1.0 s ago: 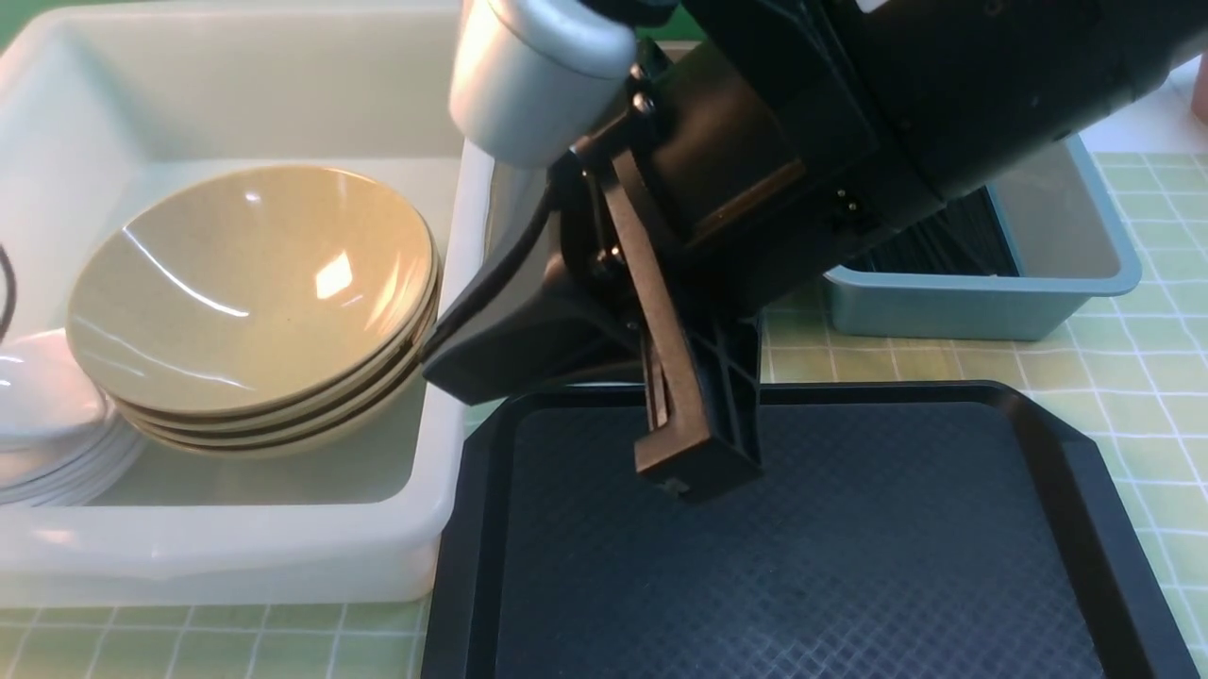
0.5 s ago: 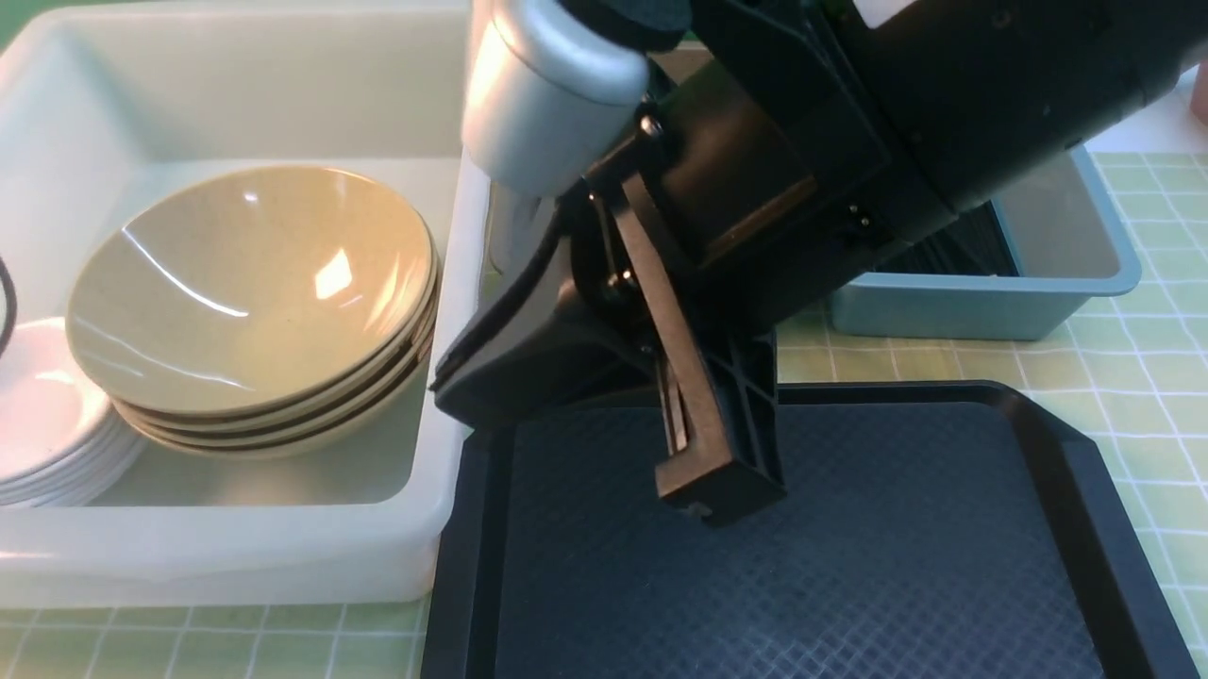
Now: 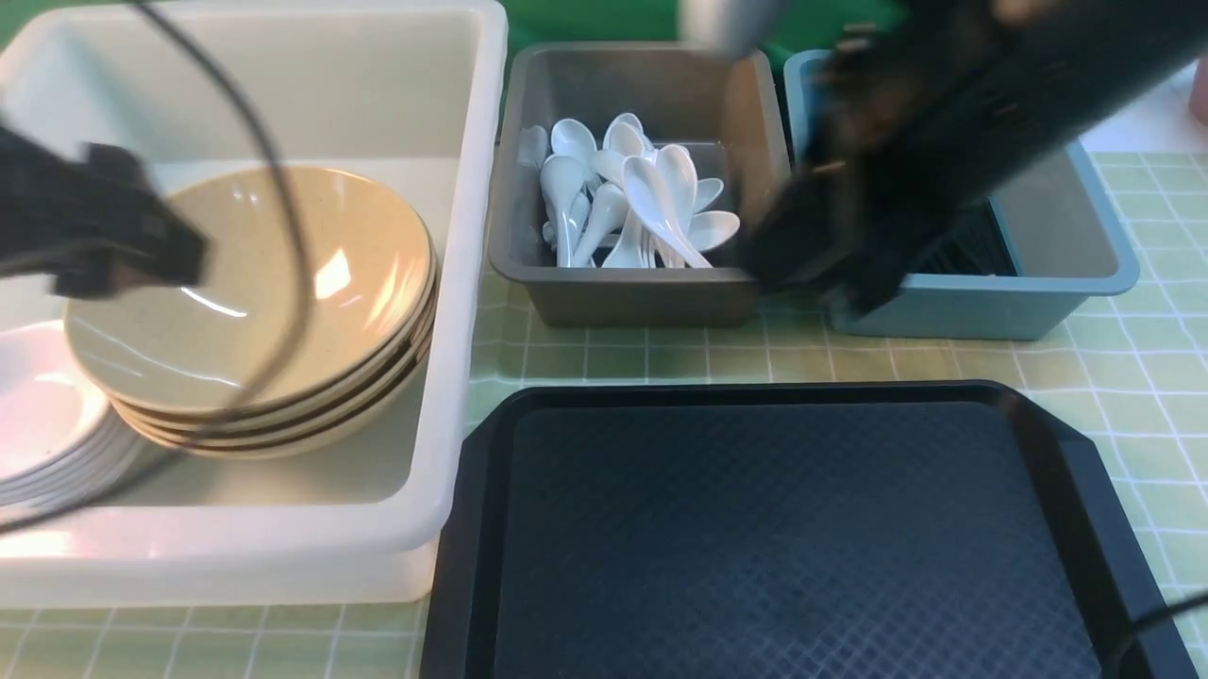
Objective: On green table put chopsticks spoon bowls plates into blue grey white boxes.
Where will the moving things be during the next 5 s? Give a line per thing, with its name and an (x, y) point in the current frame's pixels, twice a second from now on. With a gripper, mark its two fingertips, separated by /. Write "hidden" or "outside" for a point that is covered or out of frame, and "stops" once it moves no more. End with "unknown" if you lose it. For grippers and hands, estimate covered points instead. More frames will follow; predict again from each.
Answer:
robot's left gripper: (93, 234)/(183, 253) (414, 370)/(414, 370) (325, 577)/(325, 577) outside outside (208, 588)/(208, 588) (129, 576)/(129, 576) (106, 616)/(106, 616) stops
robot's right gripper: (722, 217)/(727, 210) (1179, 278)/(1191, 273) outside outside outside outside outside outside outside outside outside

